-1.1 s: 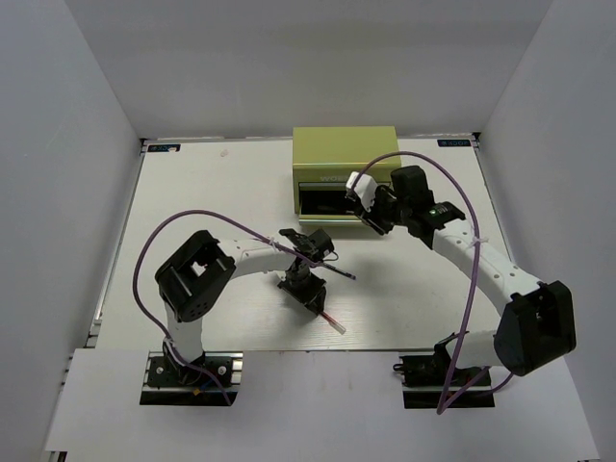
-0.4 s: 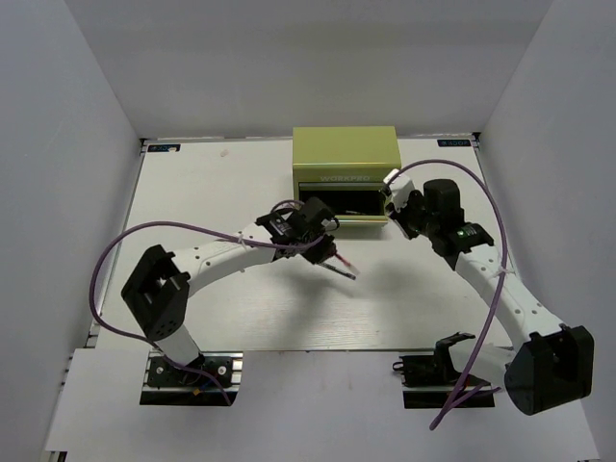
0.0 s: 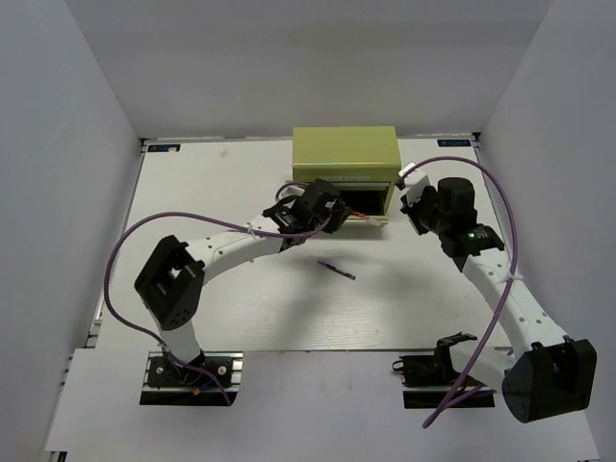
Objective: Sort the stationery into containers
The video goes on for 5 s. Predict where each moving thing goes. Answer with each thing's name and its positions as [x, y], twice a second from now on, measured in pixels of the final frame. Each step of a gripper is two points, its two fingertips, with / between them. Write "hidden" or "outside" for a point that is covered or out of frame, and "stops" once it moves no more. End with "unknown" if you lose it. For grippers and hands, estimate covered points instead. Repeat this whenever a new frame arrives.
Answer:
dark pen: [334, 269] [334, 269] [332, 267] [330, 266] [330, 265] [327, 240] [328, 205] [334, 205] hidden hidden hidden
green toolbox drawer: [343, 208] [343, 208] [343, 208] [343, 208] [343, 208] [343, 208] [343, 208] [343, 208] [343, 205] [343, 199] [343, 194]
robot's left gripper: [346, 211]/[347, 209] [342, 204]/[345, 191] [330, 213]/[338, 191] [255, 275]/[269, 256] [247, 280]/[265, 260] [252, 277]/[270, 257] [258, 277]/[277, 258] [260, 277]/[278, 258] [260, 276]/[279, 257] [259, 277]/[278, 258] [259, 268]/[283, 252]
robot's right gripper: [409, 209]/[409, 209] [399, 219]/[412, 207] [377, 255]/[384, 238] [346, 276]/[350, 257] [339, 266]/[341, 260] [341, 252]/[341, 252] [345, 198]/[345, 198] [341, 199]/[341, 199] [337, 240]/[337, 240] [345, 199]/[345, 199] [338, 214]/[343, 198]

